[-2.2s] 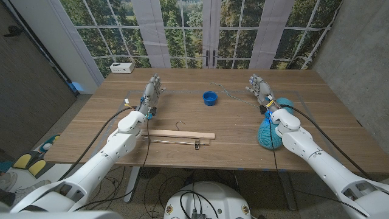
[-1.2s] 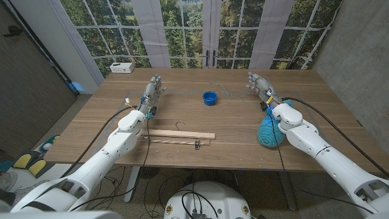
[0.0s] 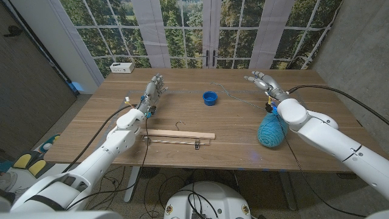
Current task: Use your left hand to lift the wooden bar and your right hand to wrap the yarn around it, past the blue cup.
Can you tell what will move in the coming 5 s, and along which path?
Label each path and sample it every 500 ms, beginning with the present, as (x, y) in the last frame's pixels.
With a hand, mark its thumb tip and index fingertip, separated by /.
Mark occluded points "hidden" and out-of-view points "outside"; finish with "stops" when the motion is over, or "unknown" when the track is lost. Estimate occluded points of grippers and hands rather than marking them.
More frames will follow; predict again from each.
left hand: (168, 88)/(159, 74) (170, 87)/(160, 73) (171, 86)/(162, 72) (173, 86)/(164, 72) (174, 86)/(166, 72) (176, 86)/(168, 72) stops
right hand: (244, 77)/(252, 72) (247, 83)/(256, 75) (250, 88)/(261, 77) (254, 94)/(268, 82) (254, 104)/(270, 95) (252, 117)/(268, 112) (259, 119)/(275, 108) (267, 110)/(288, 89) (266, 99)/(295, 83) (263, 109)/(294, 96) (265, 116)/(299, 107)

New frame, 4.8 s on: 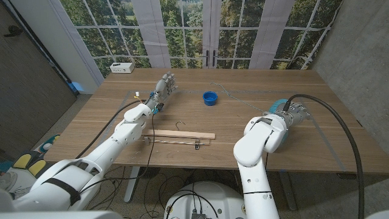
teal yarn skein: (277, 124) (278, 125) (278, 125) (278, 127) (277, 127) (273, 123) (271, 113) (275, 92) (283, 79) (289, 74) (291, 72)
left hand: (177, 86)/(170, 72) (177, 86)/(169, 72) (175, 86)/(168, 72) (175, 87)/(168, 72) (175, 87)/(168, 73) (175, 87)/(170, 73) (175, 87)/(174, 74) (176, 89)/(176, 76) (179, 88)/(177, 80) (179, 95)/(176, 84) (178, 103)/(175, 89)
right hand: (264, 114)/(300, 103) (266, 120)/(297, 113) (266, 122)/(296, 119) (266, 124)/(294, 120) (265, 125)/(291, 120) (263, 126)/(286, 117) (264, 122)/(283, 108) (270, 108)/(286, 88) (278, 100)/(296, 78) (283, 98)/(304, 75) (286, 96)/(307, 73)

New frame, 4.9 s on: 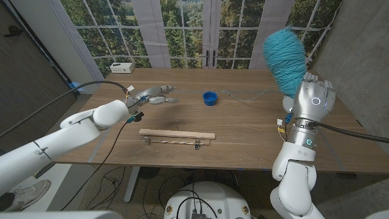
teal yarn skein: (291, 72) (292, 69) (291, 67) (289, 66) (288, 67) (288, 67) (287, 68) stops
left hand: (179, 101)/(176, 88) (174, 109)/(174, 94) (172, 119)/(173, 102) (169, 126)/(171, 107) (166, 130)/(168, 110) (163, 132)/(165, 115) (161, 134)/(163, 120) (160, 136)/(162, 124) (160, 138)/(163, 128) (160, 138)/(163, 128) (158, 135)/(163, 126)

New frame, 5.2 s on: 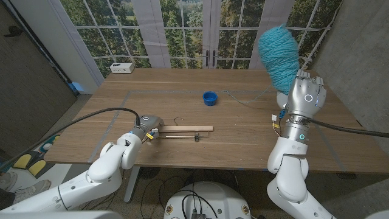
teal yarn skein: (284, 68) (284, 68) (284, 65) (278, 54) (261, 44) (247, 38) (236, 37) (225, 38) (220, 41) (217, 46) (215, 50)
wooden clip hanger: (176, 130) (174, 128) (174, 124) (179, 111) (183, 102) (187, 96) (191, 92) (194, 87) (196, 80) (197, 73) (198, 65)
left hand: (158, 134)/(163, 125) (157, 133)/(162, 123) (156, 127)/(161, 118) (159, 112)/(164, 103) (162, 102)/(168, 94) (166, 96)/(172, 87) (170, 91)/(176, 83) (173, 87)/(180, 78) (175, 81)/(181, 72) (176, 75)/(181, 66) (177, 69)/(182, 59)
right hand: (280, 92)/(300, 71) (279, 91)/(300, 70) (280, 89)/(300, 68) (275, 80)/(294, 57) (262, 69)/(277, 45) (251, 62)/(263, 37) (242, 60)/(252, 35) (233, 60)/(242, 35) (228, 62)/(236, 37) (226, 65)/(233, 41) (224, 69)/(230, 44)

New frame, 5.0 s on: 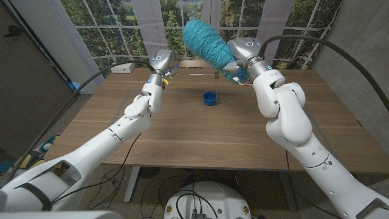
teal yarn skein: (215, 50) (215, 54) (214, 59) (213, 64) (212, 71) (214, 79) (219, 86) (228, 91) (236, 96) (243, 96) (246, 91)
wooden clip hanger: (198, 65) (199, 60) (200, 55) (202, 53) (204, 51) (206, 50) (207, 50) (205, 46) (204, 40) stops
left hand: (177, 69)/(182, 59) (179, 64)/(182, 55) (180, 60)/(182, 51) (181, 57)/(184, 48) (183, 55)/(187, 46) (185, 54)/(190, 45) (184, 53)/(190, 45) (182, 50)/(188, 42) (178, 46)/(185, 36) (176, 43)/(183, 33) (176, 44)/(182, 35)
right hand: (224, 69)/(230, 44) (223, 72)/(229, 47) (223, 77)/(227, 52) (224, 80)/(225, 57) (225, 85)/(221, 64) (225, 90)/(221, 71) (227, 93)/(225, 76) (232, 97)/(234, 81) (238, 100)/(243, 85) (245, 102)/(252, 86) (247, 98)/(256, 81)

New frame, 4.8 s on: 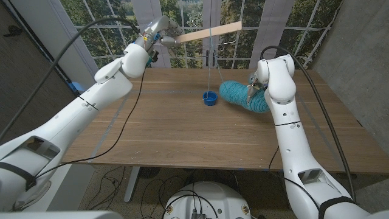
teal yarn skein: (244, 96) (247, 85) (247, 72) (247, 60) (244, 50) (238, 42) (231, 34) (221, 26) (212, 21) (212, 25) (214, 29)
wooden clip hanger: (202, 36) (203, 40) (203, 43) (202, 47) (201, 55) (200, 61) (199, 64) (198, 66) (197, 65) (198, 62) (198, 59)
left hand: (176, 43)/(182, 33) (176, 45)/(182, 37) (175, 48)/(182, 39) (175, 50)/(182, 41) (176, 54)/(182, 46) (177, 57)/(182, 48) (178, 58)/(183, 50) (179, 58)/(185, 51) (179, 57)/(185, 50) (180, 55)/(186, 48) (181, 52)/(187, 46)
right hand: (247, 102)/(254, 85) (247, 92)/(258, 74) (247, 82)/(259, 63) (245, 73)/(260, 55) (244, 66)/(258, 46) (240, 59)/(252, 38) (235, 52)/(245, 30) (228, 44)/(235, 21) (220, 39)/(226, 13) (219, 43)/(227, 12) (220, 47)/(230, 16)

